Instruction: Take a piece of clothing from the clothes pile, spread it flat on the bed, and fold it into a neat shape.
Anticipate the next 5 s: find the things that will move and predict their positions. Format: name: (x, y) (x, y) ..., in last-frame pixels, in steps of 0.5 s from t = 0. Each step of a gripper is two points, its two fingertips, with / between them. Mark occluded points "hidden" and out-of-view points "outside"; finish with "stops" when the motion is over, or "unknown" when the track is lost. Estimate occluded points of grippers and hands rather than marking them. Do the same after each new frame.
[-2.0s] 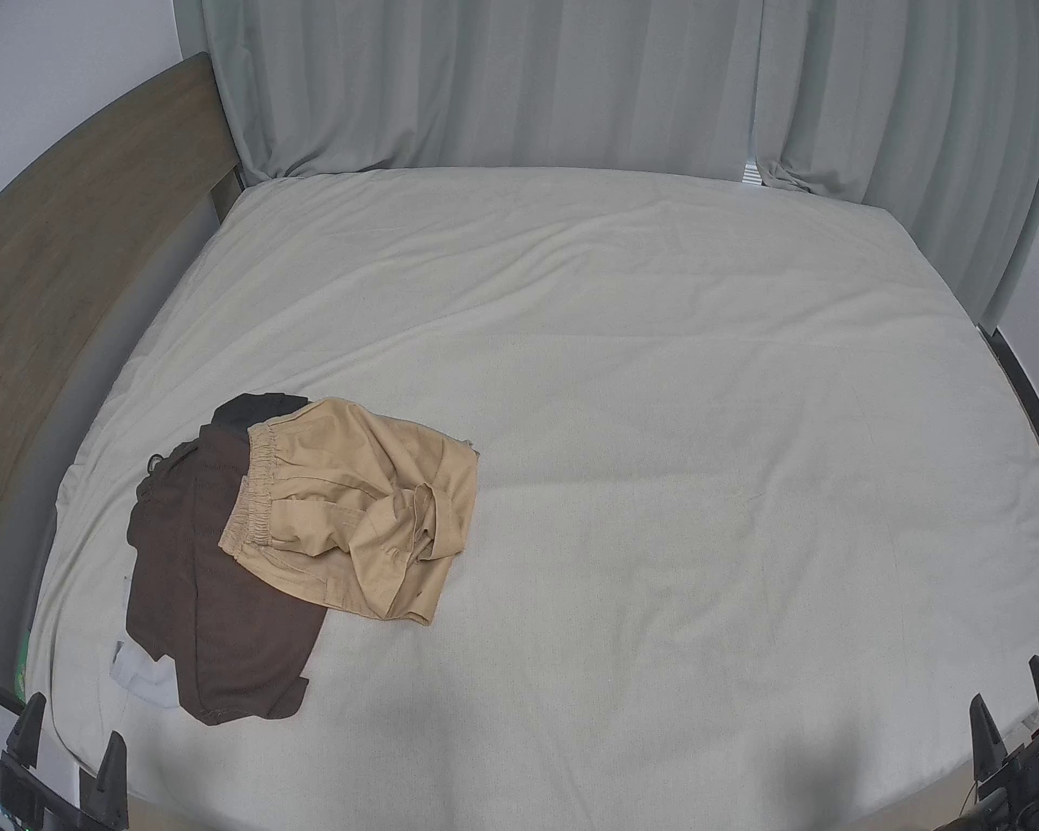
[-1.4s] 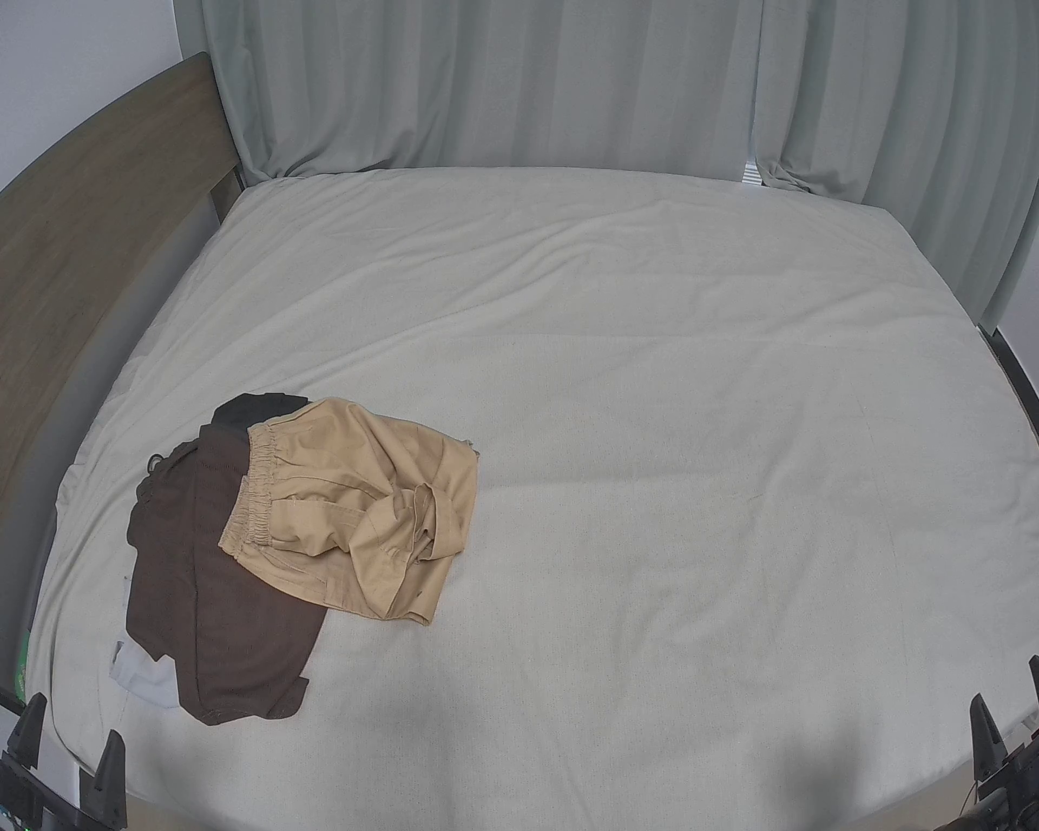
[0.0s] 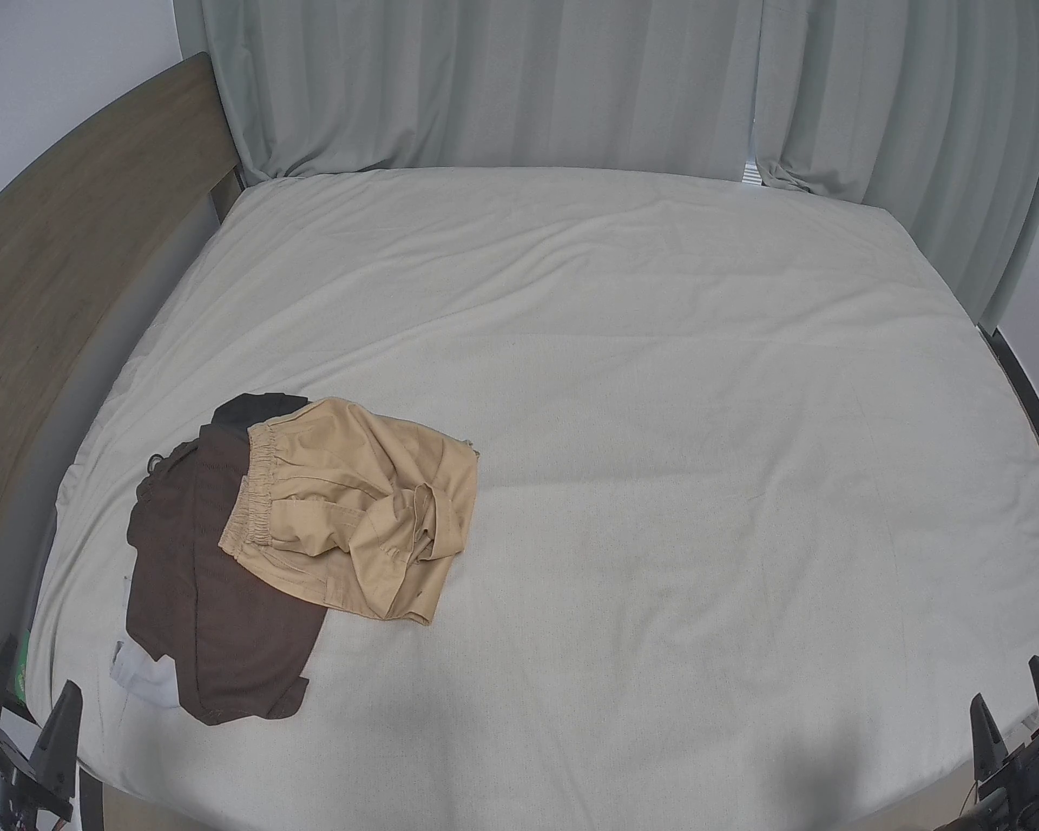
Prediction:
robot's left gripper: (13, 636)/(71, 683) (59, 631)/(113, 684) (84, 588)/(135, 626) (119, 550)/(173, 574) (146, 526)/(188, 537) (158, 498)/(194, 494) (182, 489)/(219, 480) (197, 490)/(233, 484) (217, 493)/(249, 485) (228, 488)/(260, 480) (247, 490)/(277, 482)

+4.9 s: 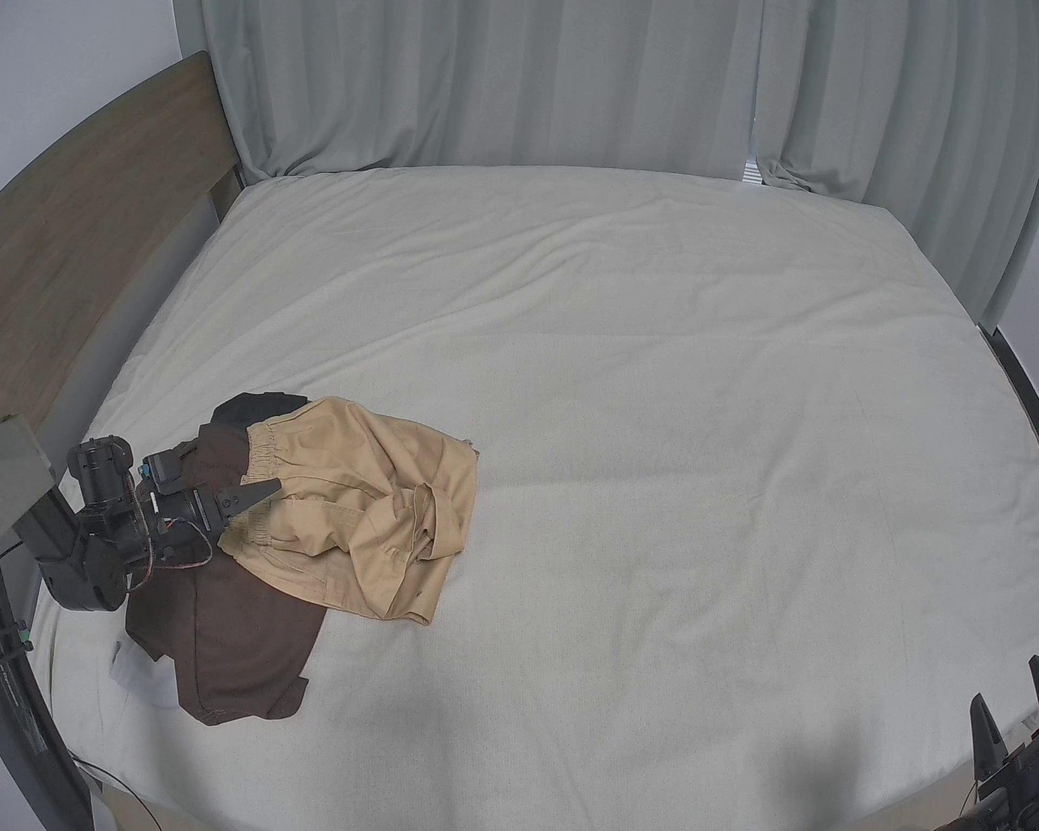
tan drawstring shorts: (359, 508) (359, 508) (359, 508) (360, 508) (360, 508) (360, 507) (361, 507) (364, 505) (376, 504) (392, 507) (430, 515)
robot's left gripper: (244, 490)/(275, 483) (267, 483)/(296, 474) (277, 489)/(308, 482) (291, 483)/(293, 483) (284, 468)/(286, 468) (272, 440)/(274, 440) (284, 437)/(285, 437) (306, 401)/(308, 398) (353, 367)/(355, 364) (403, 365)/(405, 361) (466, 368)/(468, 363)

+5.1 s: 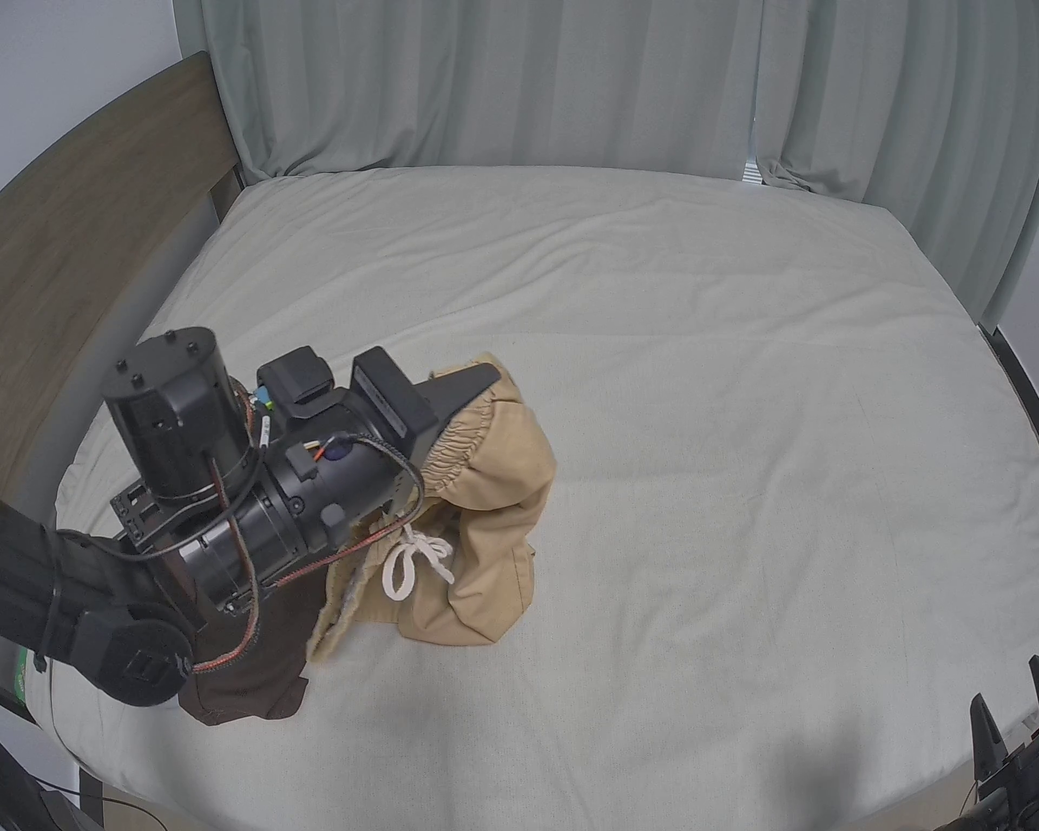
tan drawstring shorts: (438, 516) (508, 529) (586, 552) (673, 553) (749, 510) (678, 549) (624, 591) (618, 590) (612, 589) (593, 586) (586, 586)
robot's left gripper: (488, 374)/(491, 369) (604, 368)/(608, 363) (735, 410)/(740, 405) (850, 360)/(855, 354) (879, 188)/(881, 178) (703, 359)/(706, 353) (575, 479)/(578, 477) (498, 523)/(501, 523) (435, 511)/(438, 512) (385, 512)/(389, 514) (372, 534)/(375, 535)

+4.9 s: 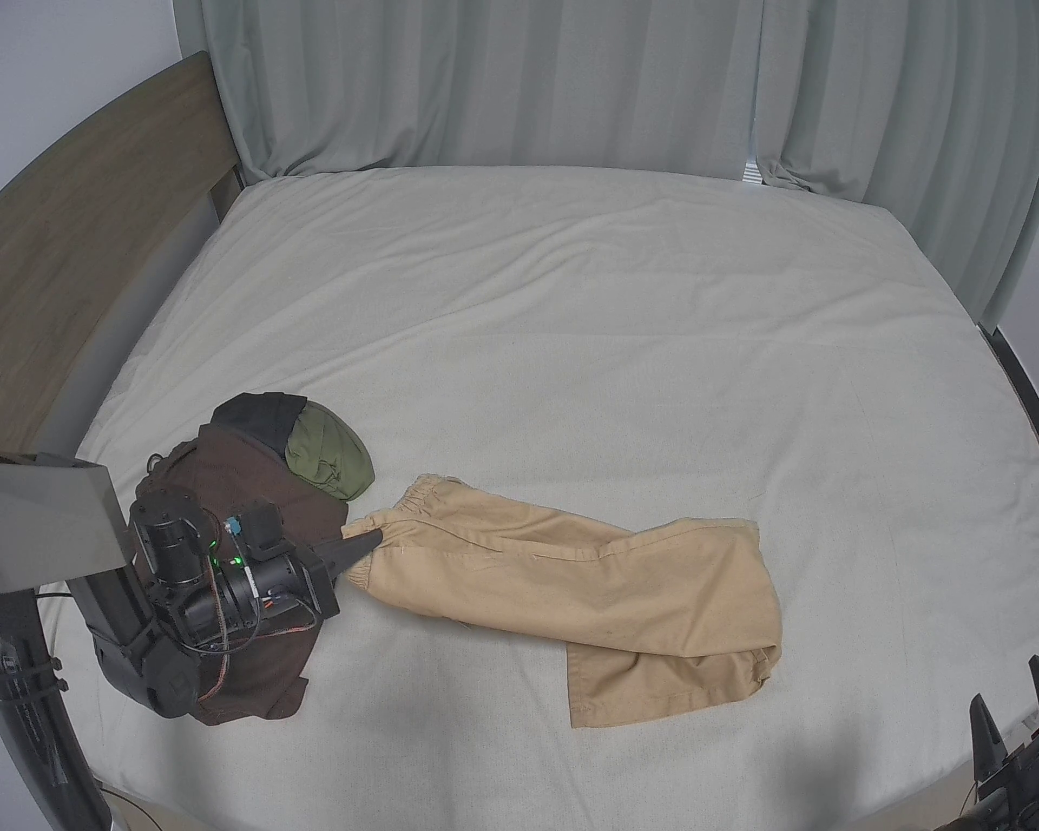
robot's right gripper: (981, 691)/(1035, 655) (981, 691)/(1035, 655) (1031, 651)/outside outside (975, 600)/(979, 554) (905, 527)/(918, 499) (841, 510)/(865, 507) (805, 516)/(833, 521) (781, 517)/(809, 532) (761, 522)/(788, 541) (744, 543)/(772, 564)

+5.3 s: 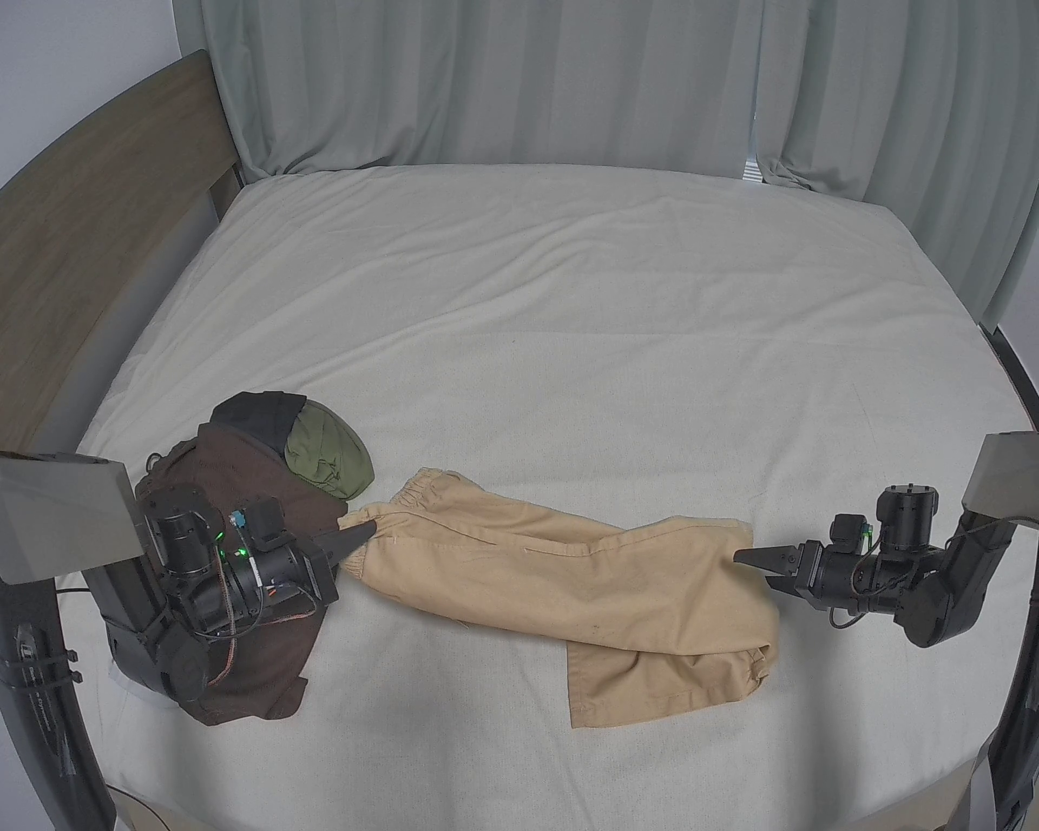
robot's left gripper: (369, 522)/(371, 523) (362, 516)/(364, 517) stops
robot's right gripper: (738, 553)/(766, 575) (728, 541)/(751, 569) (717, 560)/(738, 583) (671, 641)/(699, 649) (676, 636)/(703, 642) (704, 578)/(729, 592) (709, 533)/(731, 554) (711, 525)/(731, 546) (711, 526)/(727, 544) (694, 529)/(710, 544) (703, 533)/(704, 534)

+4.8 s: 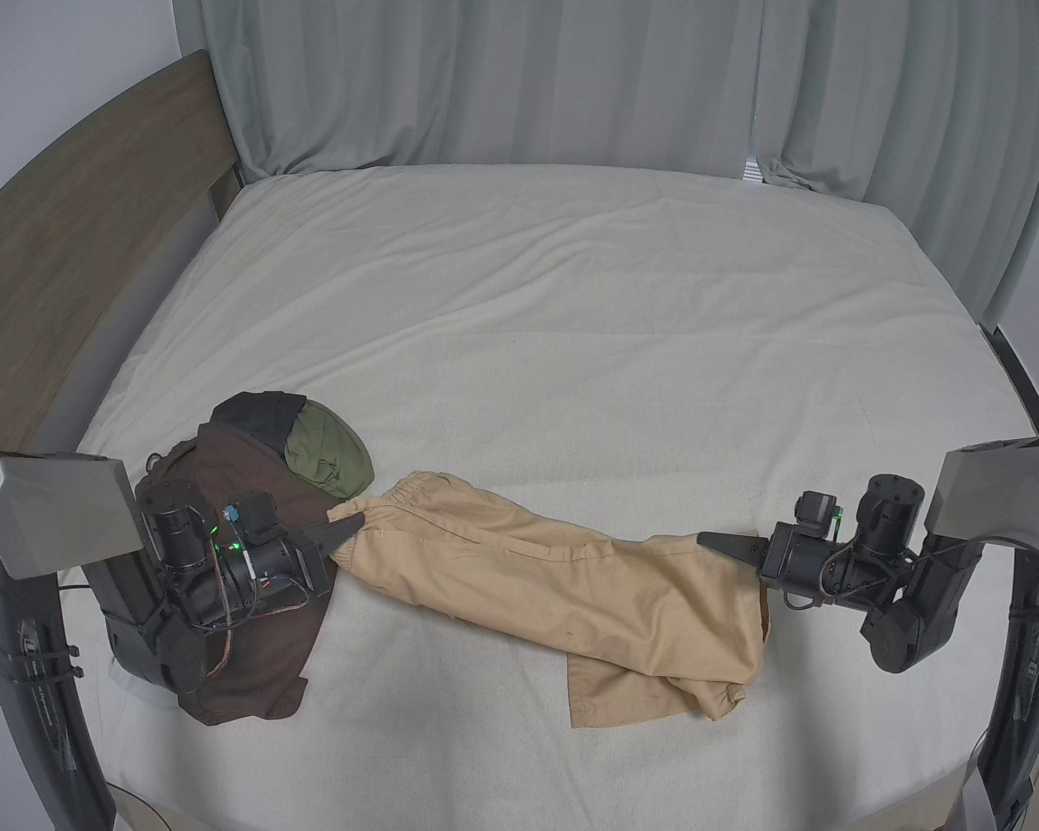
tan drawstring shorts: (573, 589) (572, 588) (570, 587) (570, 586) (572, 573) (574, 552) (569, 529) (562, 513) (562, 507) (562, 500) (562, 495)
robot's left gripper: (357, 514)/(360, 516) (356, 494)/(358, 495) (355, 490)/(358, 491) (355, 489)/(358, 490) (354, 472)/(357, 473) (346, 418)/(348, 418) (330, 380)/(333, 380) (311, 351)/(313, 351) (305, 351)/(307, 351) (302, 358)/(304, 358) (310, 369)/(312, 369)
robot's right gripper: (702, 534)/(703, 534) (710, 529)/(711, 530) (697, 533)/(712, 545) (696, 540)/(708, 547) (703, 544)/(704, 544) (724, 499)/(725, 499) (745, 457)/(746, 458) (762, 426)/(762, 427) (769, 410)/(769, 410) (776, 395)/(776, 396) (794, 376)/(795, 376)

